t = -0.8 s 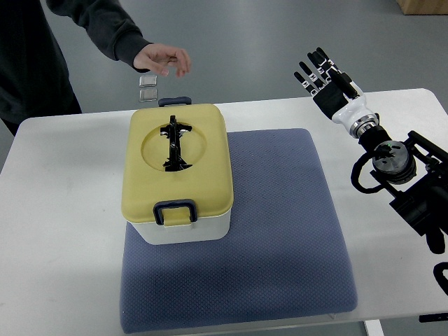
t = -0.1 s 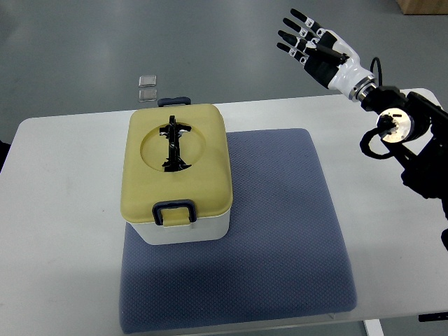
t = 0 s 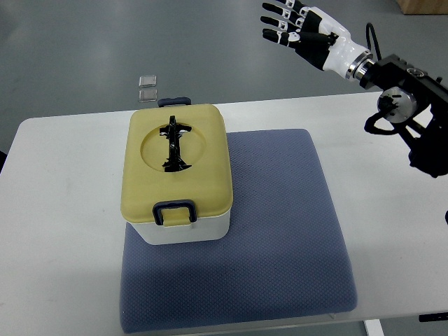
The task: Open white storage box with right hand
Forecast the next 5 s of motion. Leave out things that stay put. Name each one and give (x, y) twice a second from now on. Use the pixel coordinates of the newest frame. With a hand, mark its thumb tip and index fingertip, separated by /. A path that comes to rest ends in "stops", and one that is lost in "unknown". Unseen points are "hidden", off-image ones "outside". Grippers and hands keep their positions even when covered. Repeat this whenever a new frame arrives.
yellow lid with black handle: (177, 161) (177, 161) (177, 161) (177, 161) (177, 161) (173, 161) (166, 154) (177, 122) (229, 93) (301, 109) (311, 136)
right white and black robot hand: (288, 37)/(274, 0) (247, 78)/(208, 42) (206, 120)/(142, 85) (193, 138)/(132, 106) (181, 152)/(121, 124) (173, 150)/(124, 133) (170, 140)/(143, 138) (194, 101)/(169, 98) (259, 68)/(234, 62) (327, 87)/(306, 83) (334, 115)/(317, 113)

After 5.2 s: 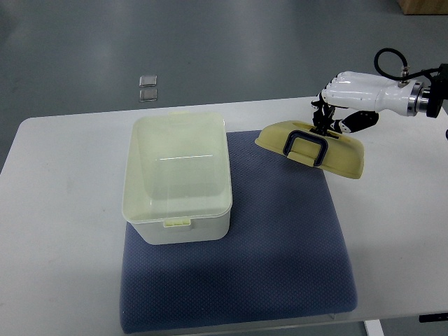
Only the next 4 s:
yellow lid with black handle: (311, 148) (306, 167) (295, 186) (307, 195) (295, 216) (291, 237) stops
right white and black robot hand: (334, 127)/(318, 125) (325, 148)/(308, 147) (313, 174)/(294, 173) (314, 180)/(260, 146) (294, 194)/(236, 156) (305, 215)/(243, 185) (300, 138)/(262, 107) (304, 40)/(300, 5) (349, 36)/(332, 15)

